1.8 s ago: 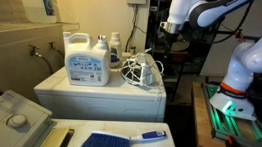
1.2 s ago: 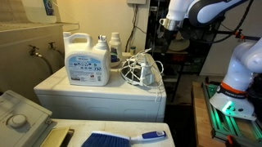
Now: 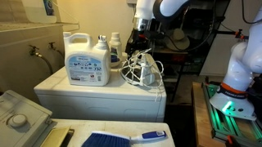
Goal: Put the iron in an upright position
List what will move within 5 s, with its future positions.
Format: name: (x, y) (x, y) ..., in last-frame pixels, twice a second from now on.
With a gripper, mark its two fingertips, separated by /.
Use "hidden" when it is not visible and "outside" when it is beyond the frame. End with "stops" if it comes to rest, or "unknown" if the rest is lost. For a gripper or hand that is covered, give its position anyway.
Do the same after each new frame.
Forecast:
white corded clothes iron: (140, 72) (141, 72) (144, 72) (146, 71) (145, 67) (145, 65) (143, 62) (140, 59) (138, 57) (136, 55) (134, 54)
gripper: (139, 59)/(129, 61) (136, 63)/(128, 65) (139, 62)/(135, 65) (141, 60)/(136, 63) (142, 54)/(137, 57) (143, 53)/(138, 56) (140, 50)/(135, 53) (135, 48)/(130, 51) (134, 48)/(129, 51) stops

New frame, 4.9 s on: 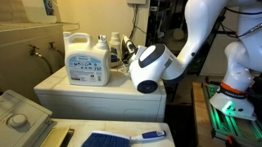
gripper: (133, 48)/(128, 50) (135, 49)/(129, 51) (135, 49)/(129, 51) (135, 51)/(129, 52) (137, 53)/(131, 54) (140, 55)/(133, 56) (145, 57)/(131, 58) (145, 59)/(132, 61) (140, 67)/(126, 68) (136, 75)/(122, 76) (135, 71)/(121, 72)

